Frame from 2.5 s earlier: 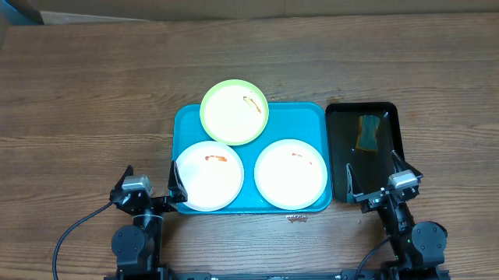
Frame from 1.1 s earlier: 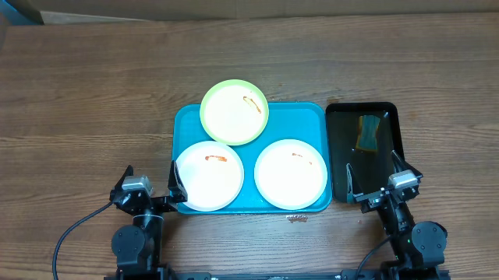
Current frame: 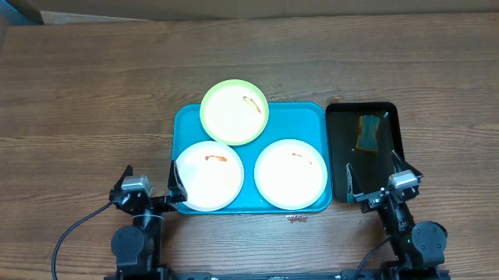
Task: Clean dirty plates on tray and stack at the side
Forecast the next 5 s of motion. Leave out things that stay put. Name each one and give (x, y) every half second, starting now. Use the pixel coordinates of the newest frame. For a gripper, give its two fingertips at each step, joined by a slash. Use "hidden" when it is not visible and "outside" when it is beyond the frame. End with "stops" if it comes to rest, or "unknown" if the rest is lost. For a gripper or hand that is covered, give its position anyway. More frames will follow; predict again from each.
robot's left gripper: (132, 166)/(172, 161) (150, 164)/(189, 167) (153, 135)/(192, 134) (201, 134)/(225, 130) (261, 177)/(280, 179) (259, 192)/(272, 193) (249, 183)/(272, 182) (252, 198)/(271, 199) (256, 194)/(273, 192) (257, 195)/(261, 194) (253, 172)/(253, 172)
robot's right gripper: (348, 165)/(390, 153) (349, 165)/(390, 153) (367, 148)/(411, 142) (358, 104)/(403, 104) (344, 111)/(384, 115) (344, 110)/(384, 114) (344, 110)/(383, 113) (364, 106)/(403, 114) stops

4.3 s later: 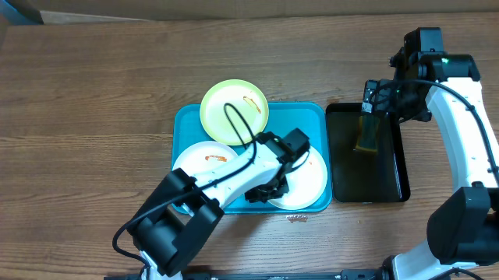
green and yellow sponge: (368, 133) (368, 133) (368, 133) (367, 134) (367, 136) (367, 138) stops
robot's left gripper: (254, 197)/(266, 195) (257, 179)/(257, 179) (246, 169)/(250, 169) (242, 167)/(256, 168) (244, 164)/(259, 165) stops
robot's right gripper: (364, 106)/(403, 114) (364, 106)/(403, 114) (363, 112)/(402, 122) (360, 133)/(385, 141) (357, 142)/(380, 150) (356, 145)/(377, 152) (358, 139)/(380, 147) (356, 136)/(382, 145) (362, 131)/(377, 136) (360, 128)/(380, 135) (364, 129)/(374, 133)

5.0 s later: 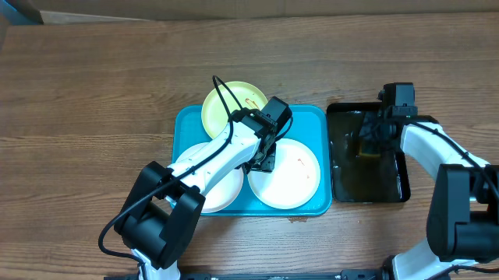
white plate: (284, 173) (284, 173) (284, 173) (286, 174) (287, 174) (287, 174) (287, 174) (287, 174) (288, 169) (285, 164) (285, 163)
green and yellow sponge: (370, 140) (370, 140) (370, 140) (370, 140) (369, 141) (363, 140) (357, 140) (358, 140) (362, 134) (370, 137) (367, 140)
robot's left gripper: (243, 163)/(262, 165) (245, 163)/(259, 165) (247, 166)/(257, 167) (250, 167)/(253, 167) (250, 167)/(253, 167) (249, 167)/(254, 167) (249, 167)/(255, 167) (249, 165)/(256, 166) (253, 163)/(253, 163) (248, 160)/(249, 160) (248, 160)/(249, 160)
robot's right gripper: (364, 129)/(374, 133) (361, 129)/(379, 135) (360, 133)/(378, 138) (357, 133)/(380, 140) (361, 138)/(376, 142) (355, 140)/(362, 142) (352, 138)/(367, 141) (358, 141)/(358, 141) (363, 132)/(363, 132) (375, 141)/(375, 141) (367, 139)/(367, 139)

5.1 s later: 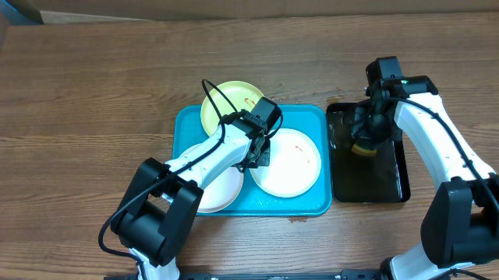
green and yellow sponge: (366, 140) (362, 151) (359, 158) (359, 163) (362, 163) (362, 162) (365, 152) (369, 142) (368, 141) (340, 143) (317, 148)
robot's right gripper: (366, 138)/(366, 138) (362, 148)/(362, 148) (352, 160)/(370, 164) (359, 171)/(360, 171) (350, 155)/(372, 161) (360, 150)/(361, 150) (355, 156)/(367, 159) (367, 140)/(367, 140) (370, 134)/(371, 134) (336, 138)/(336, 138) (311, 142)/(311, 142)

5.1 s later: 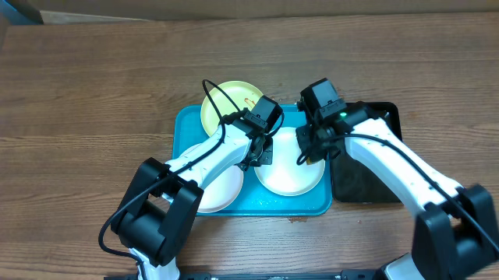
white plate: (289, 162) (289, 162) (286, 161) (286, 161) (288, 161) (288, 161) (286, 162) (290, 164) (288, 146) (312, 114) (353, 115)
green and yellow sponge: (313, 149) (313, 156) (295, 157) (304, 146) (353, 138) (362, 143) (361, 141) (361, 141) (361, 141) (361, 141) hidden
robot's left gripper: (254, 158)/(254, 158) (254, 158)/(254, 158) (252, 158)/(252, 158) (252, 158)/(252, 158) (252, 158)/(255, 158) (248, 161)/(256, 161) (247, 166)/(255, 166) (256, 163)/(256, 163) (254, 140)/(254, 140) (277, 105)/(277, 105) (321, 105)/(321, 105)
robot's right gripper: (311, 144)/(311, 144) (309, 151)/(310, 151) (289, 160)/(289, 160) (302, 143)/(302, 143) (360, 131)/(360, 131) (352, 137)/(367, 140) (368, 99)/(388, 107) (408, 107)/(429, 121) (434, 113)/(462, 138) stops

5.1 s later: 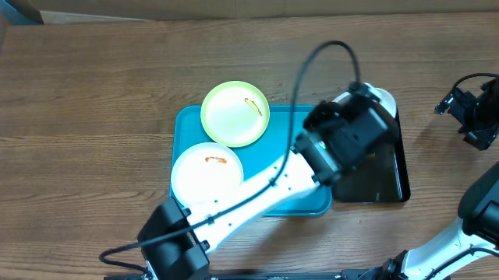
white plate: (361, 115) (380, 123) (373, 128) (316, 103) (185, 85) (120, 99) (123, 111) stops
robot's left gripper: (329, 104)/(329, 104) (364, 107)/(364, 107) (357, 107)/(358, 107) (305, 104)/(306, 104) (127, 87)/(127, 86) (87, 129)/(87, 129) (95, 123)/(105, 112) (166, 105)/(177, 101) (198, 117)/(211, 114) (201, 118)/(210, 116) (207, 123)/(208, 123)

